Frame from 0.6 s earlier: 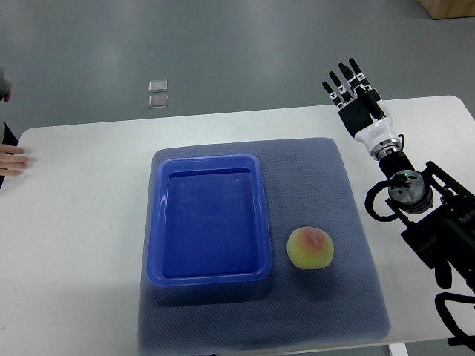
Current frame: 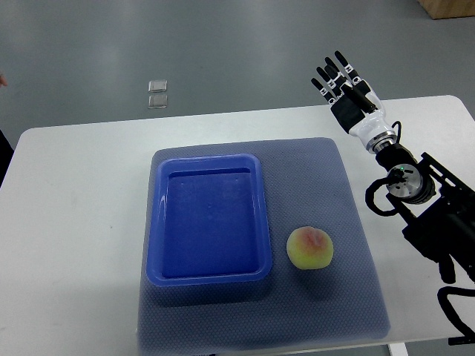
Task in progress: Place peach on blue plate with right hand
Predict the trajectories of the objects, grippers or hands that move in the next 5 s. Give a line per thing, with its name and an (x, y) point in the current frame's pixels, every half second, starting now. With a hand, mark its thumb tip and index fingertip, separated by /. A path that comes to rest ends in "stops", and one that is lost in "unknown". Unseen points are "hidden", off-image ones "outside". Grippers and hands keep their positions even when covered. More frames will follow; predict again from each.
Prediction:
yellow-red peach: (310, 248) (310, 248) (310, 248) (310, 248) (310, 248) (310, 248) (313, 240) (317, 226) (321, 213) (313, 143) (246, 157)
right robot hand: (346, 87)/(337, 53) (344, 136)/(315, 103) (343, 184)/(294, 154) (339, 217)/(284, 186) (334, 239)/(283, 205) (329, 261)/(282, 224) (328, 261)/(285, 225) (330, 247)/(291, 213) (331, 232)/(297, 202) (323, 166)/(285, 133) (256, 178)/(221, 149)

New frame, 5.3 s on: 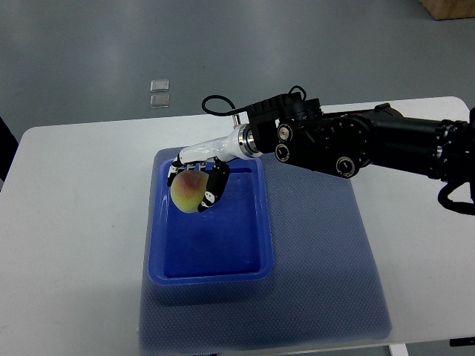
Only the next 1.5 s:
yellow-red peach: (191, 191) (216, 206) stops
right robot hand: (200, 209)/(169, 185) (224, 223)/(196, 199) (198, 192)/(156, 154) (319, 88)/(299, 43)

